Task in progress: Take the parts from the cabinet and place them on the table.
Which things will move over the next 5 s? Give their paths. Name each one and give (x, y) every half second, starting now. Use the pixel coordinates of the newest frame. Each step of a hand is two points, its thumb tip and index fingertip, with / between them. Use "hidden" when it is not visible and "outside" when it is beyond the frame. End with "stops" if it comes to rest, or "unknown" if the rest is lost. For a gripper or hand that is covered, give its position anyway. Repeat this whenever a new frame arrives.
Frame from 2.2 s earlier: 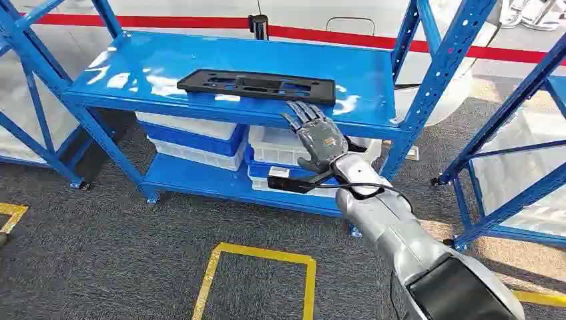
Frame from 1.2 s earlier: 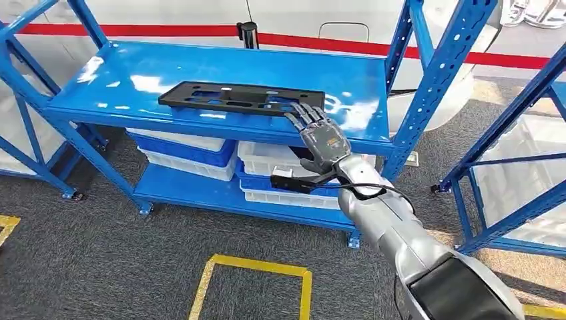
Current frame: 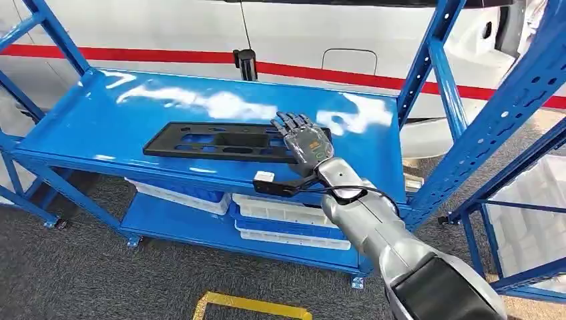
black plastic license plate holder: (240, 142) (255, 133) (250, 75) (261, 56) (272, 48) (284, 56) (296, 65) (294, 63) (290, 67) (288, 77) (286, 88)
five-fingered robot hand: (289, 165)/(272, 121) (300, 149)/(294, 128) (311, 78)/(306, 65) (331, 61)/(326, 48) (345, 56)/(342, 42) (352, 66)/(350, 53) (359, 77)/(358, 64) (356, 75)/(354, 61) (353, 76)/(352, 62) (353, 85)/(352, 71) (354, 95)/(353, 82)

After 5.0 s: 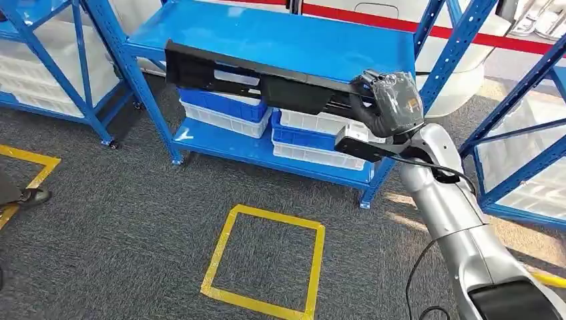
black plastic license plate holder: (286, 88) (286, 82) (286, 77) (286, 76) (287, 74) (291, 70) (297, 70) (300, 72) (300, 75) (300, 78) (288, 86)
five-fingered robot hand: (354, 95)/(353, 82) (355, 92)/(354, 79) (355, 89)/(355, 76) (354, 86)/(354, 73) (353, 84)/(353, 71) (357, 79)/(357, 66) (363, 80)/(363, 66) (364, 82)/(363, 69) (362, 84)/(361, 71) (361, 86)/(359, 72) (349, 92)/(348, 79)

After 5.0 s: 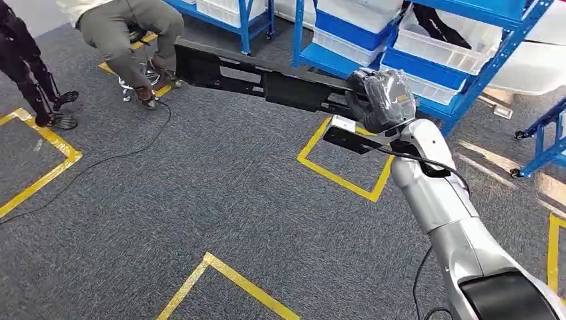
black plastic license plate holder: (288, 86) (262, 86) (249, 84) (252, 85) (251, 86) (252, 87) (249, 85) (254, 84) (262, 77) (288, 65) (325, 53)
five-fingered robot hand: (349, 92)/(348, 79) (326, 92)/(325, 77) (314, 90)/(313, 75) (316, 91)/(314, 76) (316, 91)/(314, 75) (315, 90)/(313, 75) (313, 88)/(311, 73) (316, 86)/(314, 72) (324, 80)/(322, 65) (349, 71)/(349, 56) (385, 63)/(386, 48)

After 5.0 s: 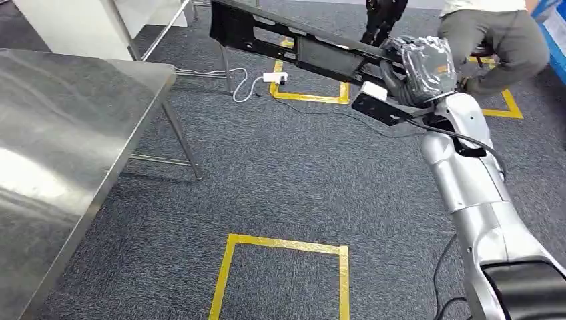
black plastic license plate holder: (325, 53) (348, 51) (363, 42) (382, 34) (335, 60) (302, 78) (321, 81) (344, 81) (377, 69) (394, 63) (394, 67)
five-fingered robot hand: (385, 63)/(386, 48) (406, 65)/(408, 50) (421, 57)/(424, 43) (438, 53)/(441, 39) (384, 67)/(384, 55) (350, 82)/(351, 68) (363, 86)/(363, 71) (381, 86)/(380, 72) (412, 76)/(414, 62) (428, 70)/(432, 55) (428, 73)/(430, 58)

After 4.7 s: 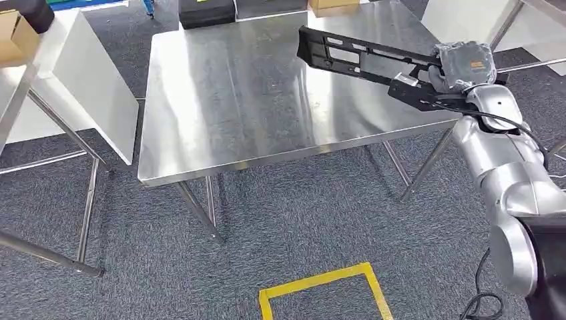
black plastic license plate holder: (398, 63) (390, 71) (378, 81) (361, 91) (348, 98) (350, 96) (352, 109) (350, 133) (361, 142) (363, 143) (366, 146)
five-fingered robot hand: (433, 69)/(436, 54) (424, 76)/(425, 61) (410, 85)/(411, 69) (394, 94)/(393, 79) (382, 100)/(380, 85) (383, 99)/(382, 83) (392, 114)/(388, 88) (398, 128)/(392, 74) (443, 109)/(453, 59) outside outside
human hand on the left: outside outside outside outside outside outside outside outside outside (132, 24)/(133, 33) (118, 55)/(120, 64)
human hand on the right: outside outside outside outside outside outside outside outside outside (233, 32)/(244, 37) (254, 62)/(269, 65)

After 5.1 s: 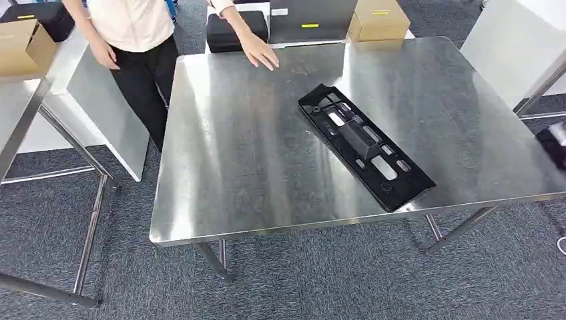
black plastic license plate holder: (366, 147) (363, 149) (367, 151) (230, 108) (192, 153) (145, 172) (27, 154) hidden hidden hidden hidden
human hand on the left: (116, 60)/(119, 69) (93, 80)/(95, 89) (86, 104)/(88, 113) outside outside outside outside outside outside outside outside
human hand on the right: (257, 66)/(272, 70) (287, 92)/(297, 98) (294, 105)/(300, 109) (141, 75)/(148, 79) (89, 161)/(97, 166) (65, 202)/(73, 207) outside outside outside outside outside

